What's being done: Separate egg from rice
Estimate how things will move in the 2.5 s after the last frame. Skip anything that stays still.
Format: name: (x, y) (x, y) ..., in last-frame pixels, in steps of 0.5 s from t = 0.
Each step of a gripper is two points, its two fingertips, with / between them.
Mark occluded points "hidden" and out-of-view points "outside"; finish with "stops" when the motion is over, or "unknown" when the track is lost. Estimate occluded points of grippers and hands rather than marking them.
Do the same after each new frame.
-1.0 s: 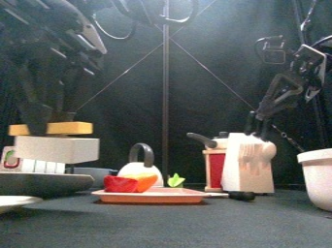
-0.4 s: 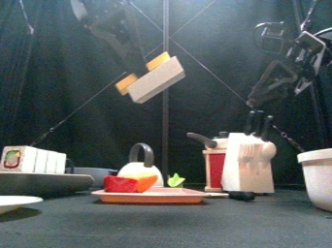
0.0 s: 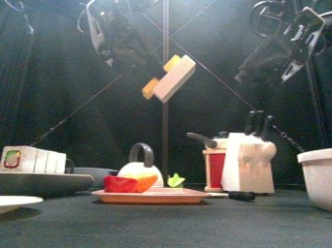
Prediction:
yellow toy egg slice: (161, 77) (180, 60) (187, 86) (188, 85) (190, 83) (191, 82)
white toy rice block: (174, 79) (193, 57) (199, 84) (200, 83) stops
left gripper: (162, 79)/(163, 81) (182, 56)/(182, 62) (189, 82)/(188, 86) (191, 81)/(189, 86) (192, 80)/(190, 85) (193, 79)/(191, 84)
right gripper: (236, 78)/(240, 81) (213, 56)/(213, 67) (214, 53)/(206, 82) (207, 63)/(205, 83) (201, 73)/(203, 84) (196, 81)/(202, 85)

